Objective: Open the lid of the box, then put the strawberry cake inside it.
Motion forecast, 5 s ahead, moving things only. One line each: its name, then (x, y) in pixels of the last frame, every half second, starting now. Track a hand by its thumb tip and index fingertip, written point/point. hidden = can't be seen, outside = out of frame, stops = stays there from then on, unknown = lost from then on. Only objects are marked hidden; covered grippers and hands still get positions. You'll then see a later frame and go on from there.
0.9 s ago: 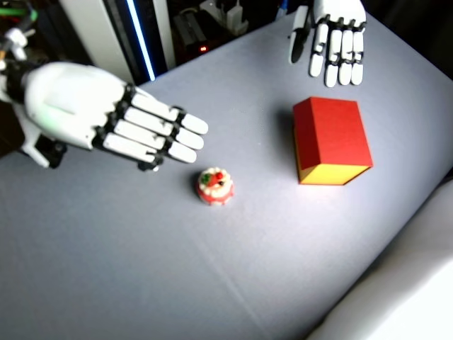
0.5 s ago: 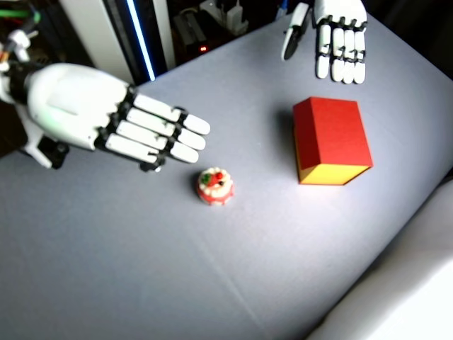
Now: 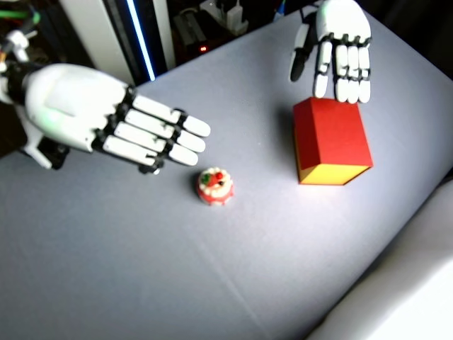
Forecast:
red and yellow lidded box: (331, 142) (331, 142) (331, 142) (332, 141) (333, 141) (335, 140) (351, 137) (334, 147) stops
left robot hand: (169, 120)/(210, 132) (168, 123)/(207, 134) (167, 124)/(207, 136) (166, 125)/(206, 137) (166, 126)/(205, 138) (165, 127)/(205, 139) (166, 127)/(206, 139) (172, 132)/(211, 143) (195, 152)/(233, 162) (209, 168)/(243, 179) (208, 176)/(233, 185)
right robot hand: (293, 80)/(319, 97) (299, 100)/(314, 123) (298, 108)/(317, 130) (311, 96)/(351, 116) (325, 84)/(385, 103) (340, 72)/(418, 91) (379, 86)/(449, 77) (356, 86)/(426, 88) (328, 72)/(374, 79) (311, 62)/(343, 71) (312, 58)/(348, 63)

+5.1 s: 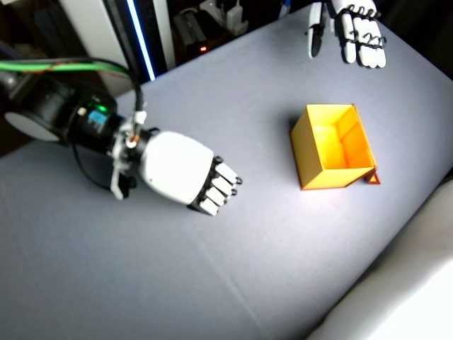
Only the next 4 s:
strawberry cake: hidden hidden hidden (303, 133) (328, 132) (334, 141) (335, 147) (337, 153) (338, 157)
left robot hand: (207, 176)/(229, 184) (236, 152)/(257, 156) (276, 131)/(299, 135) (313, 119)/(339, 118) (338, 118)/(364, 117) (340, 123)/(366, 121) (325, 103)/(356, 96) (310, 83)/(346, 72) (301, 71)/(340, 57)
right robot hand: (313, 57)/(350, 62) (314, 56)/(351, 61) (311, 56)/(348, 63) (310, 58)/(347, 67) (311, 60)/(346, 71) (312, 61)/(347, 72) (315, 55)/(355, 63) (318, 48)/(363, 53) (319, 45)/(367, 47)

